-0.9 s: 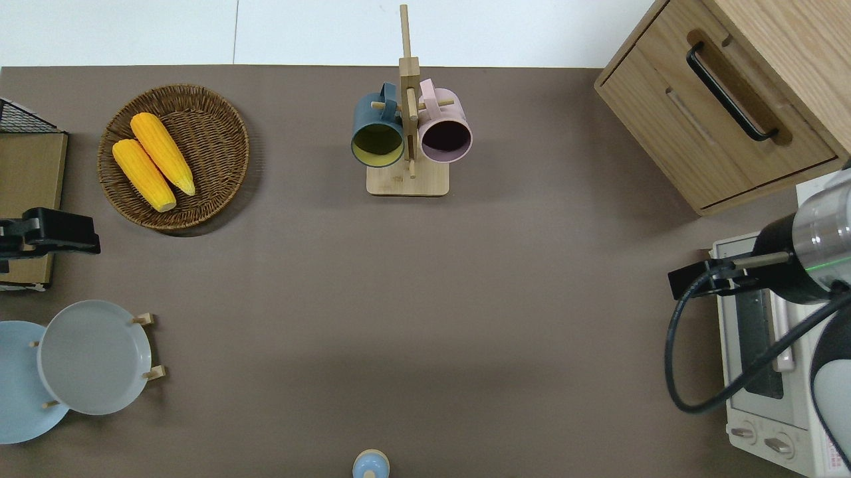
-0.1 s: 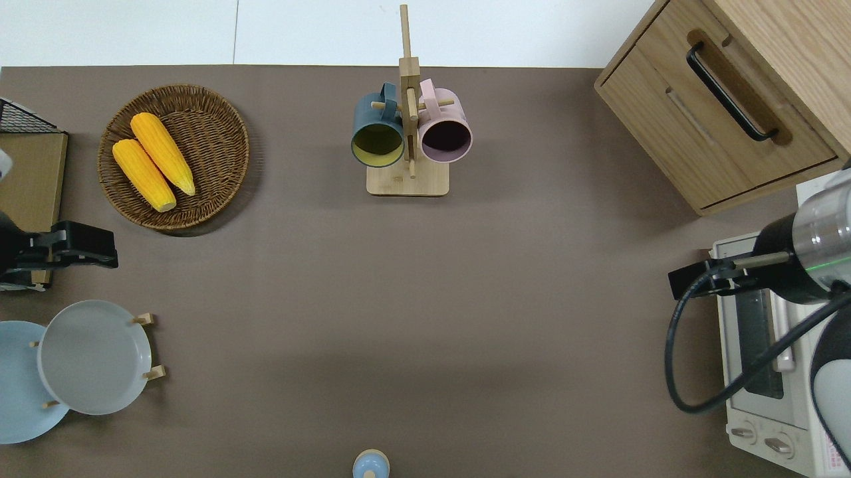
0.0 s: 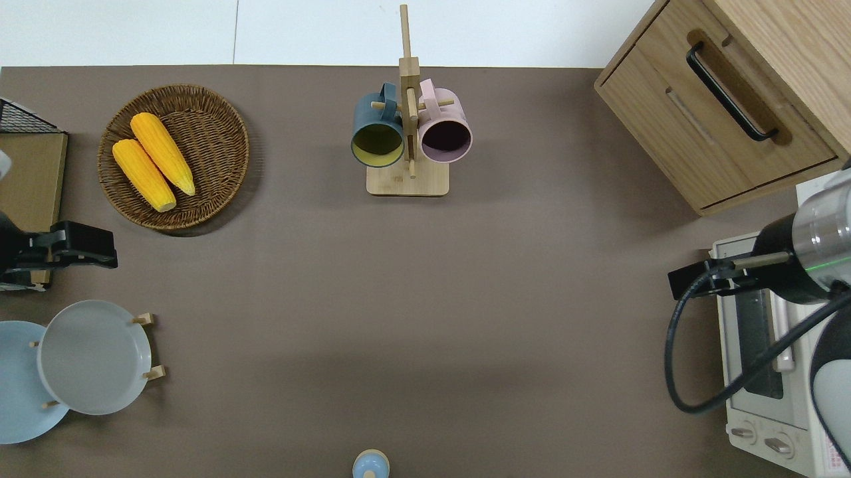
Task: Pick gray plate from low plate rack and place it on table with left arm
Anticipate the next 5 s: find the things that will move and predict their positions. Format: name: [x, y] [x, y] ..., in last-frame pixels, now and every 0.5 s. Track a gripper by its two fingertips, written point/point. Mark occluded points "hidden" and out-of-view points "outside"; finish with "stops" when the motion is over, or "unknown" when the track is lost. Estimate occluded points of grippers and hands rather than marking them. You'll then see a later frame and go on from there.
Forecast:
gray plate: [94, 357] [94, 357] [94, 357] [94, 357] [94, 357] [94, 356] [94, 354] [93, 351] [155, 345] [223, 341] [238, 346]
left gripper: [113, 252]/[117, 262] [119, 290]/[120, 296] [97, 318]/[99, 322] [80, 325]/[86, 326] [94, 335]/[100, 335] [89, 340]/[94, 340] [80, 337]/[84, 337] [71, 333]/[75, 333] [126, 334]/[130, 334] [189, 337]/[193, 337] [207, 342]/[211, 342]

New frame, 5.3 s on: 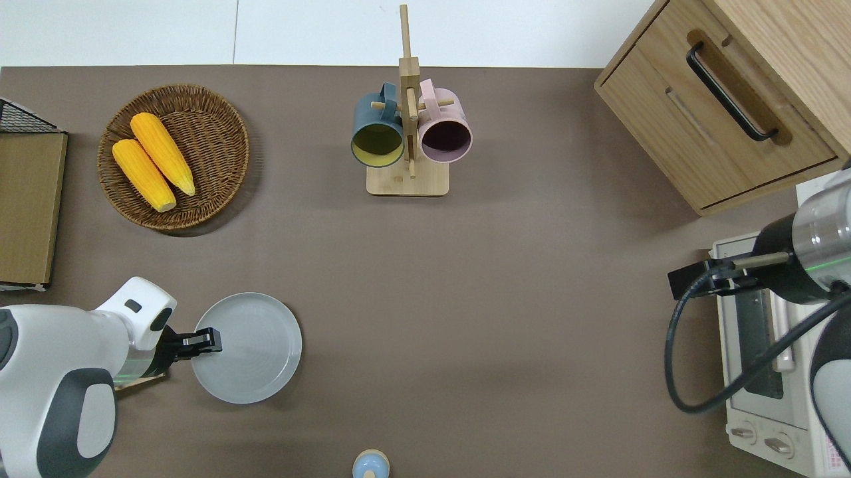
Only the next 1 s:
left gripper: [217, 344]/[221, 344] [216, 337]/[220, 337] [173, 323]/[178, 325]

